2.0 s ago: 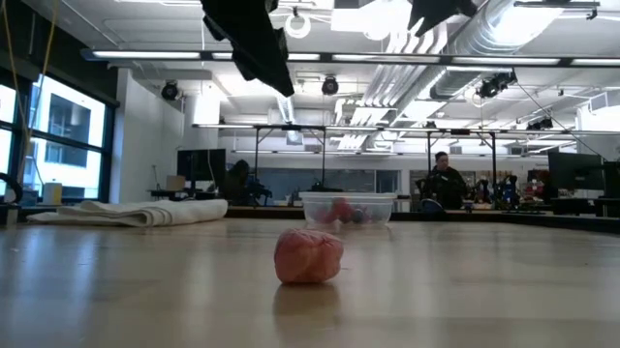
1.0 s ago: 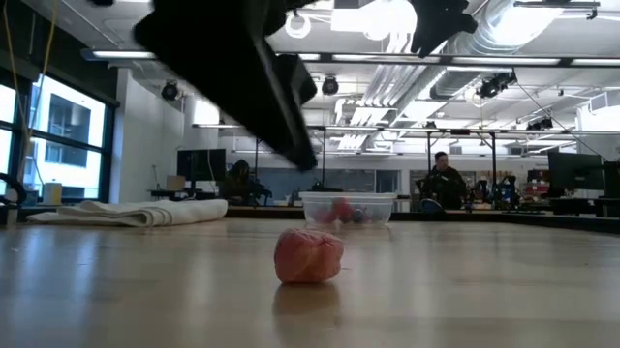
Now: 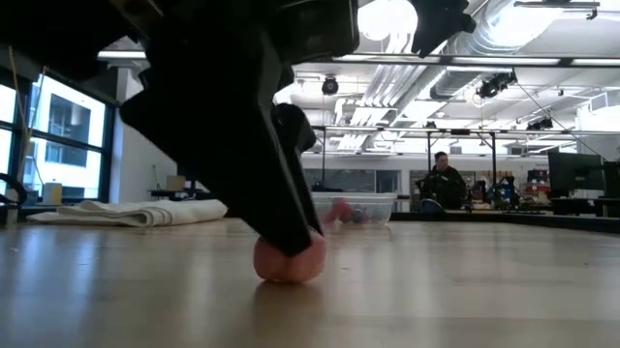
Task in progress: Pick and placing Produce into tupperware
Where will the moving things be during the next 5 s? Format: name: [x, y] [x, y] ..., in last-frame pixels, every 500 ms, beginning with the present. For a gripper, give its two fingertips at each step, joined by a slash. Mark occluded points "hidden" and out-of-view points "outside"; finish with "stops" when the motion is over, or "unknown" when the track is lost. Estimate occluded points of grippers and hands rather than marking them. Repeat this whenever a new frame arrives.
pink wrinkled round produce: [290, 255] [299, 252] [312, 218] [353, 88] hidden hidden hidden hidden hidden hidden hidden
robot's left gripper: [312, 257]/[295, 262] [298, 263]/[290, 266] [300, 257]/[297, 257] [351, 68]/[353, 65] outside outside outside outside outside stops
robot's right gripper: [413, 54]/[420, 59] [413, 54]/[420, 59] [413, 54]/[419, 59] [410, 39]/[415, 47] outside outside outside outside outside outside outside

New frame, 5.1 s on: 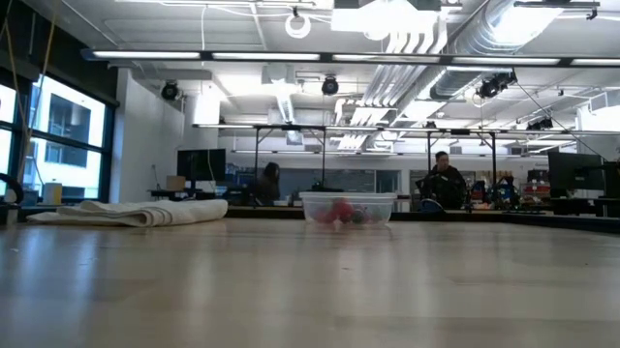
pink wrinkled round produce: hidden hidden hidden [356, 112] [351, 168] [368, 207] [372, 217] stops
robot's left gripper: outside outside outside outside outside outside outside [225, 38]/[234, 18] [190, 104]/[198, 84] [177, 129]/[183, 107] [175, 135]/[181, 115]
robot's right gripper: outside outside outside [373, 72]/[373, 72] [358, 161]/[358, 161] [364, 167]/[367, 169] [378, 74]/[380, 77] outside [507, 13]/[507, 13] [476, 73]/[476, 73] [471, 101]/[471, 101]

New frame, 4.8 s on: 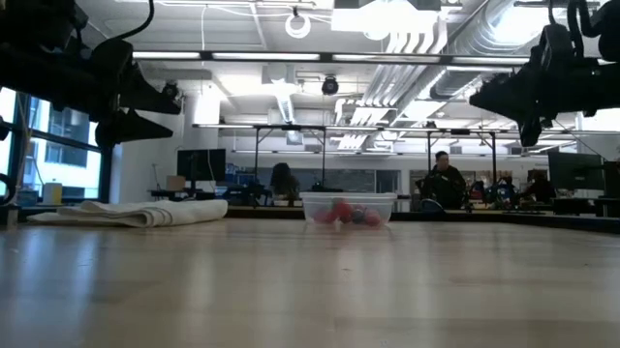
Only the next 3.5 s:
robot's left gripper: [175, 134]/[182, 114] [175, 135]/[182, 115] [173, 103]/[174, 76] stops

